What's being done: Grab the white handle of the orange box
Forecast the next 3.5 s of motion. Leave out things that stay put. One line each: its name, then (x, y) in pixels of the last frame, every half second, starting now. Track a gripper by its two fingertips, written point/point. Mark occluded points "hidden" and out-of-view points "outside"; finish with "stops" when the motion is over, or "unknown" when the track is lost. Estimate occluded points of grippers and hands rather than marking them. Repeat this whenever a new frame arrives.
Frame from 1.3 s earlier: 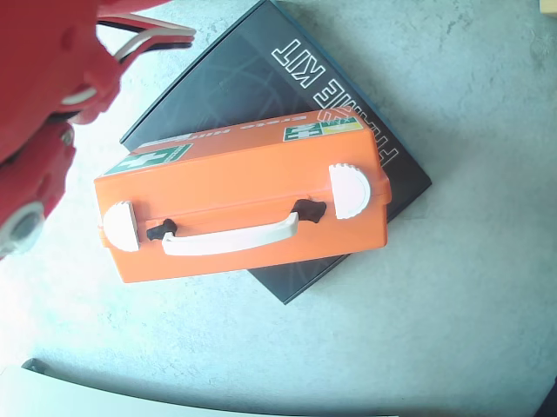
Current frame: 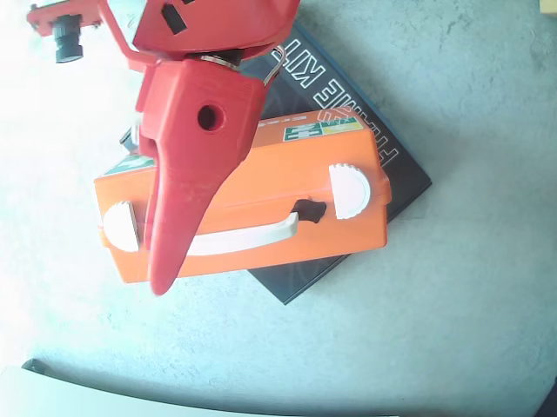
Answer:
orange first aid box with white handle: (244, 197) (244, 197) (244, 197) (265, 215) (286, 233) (302, 254) (298, 291) (296, 313)
red robot gripper: (159, 293)/(148, 248) (228, 228)/(213, 182) (270, 265)/(249, 221) (281, 300)/(260, 243) (292, 336)/(271, 265) (301, 364)/(280, 283) outside outside

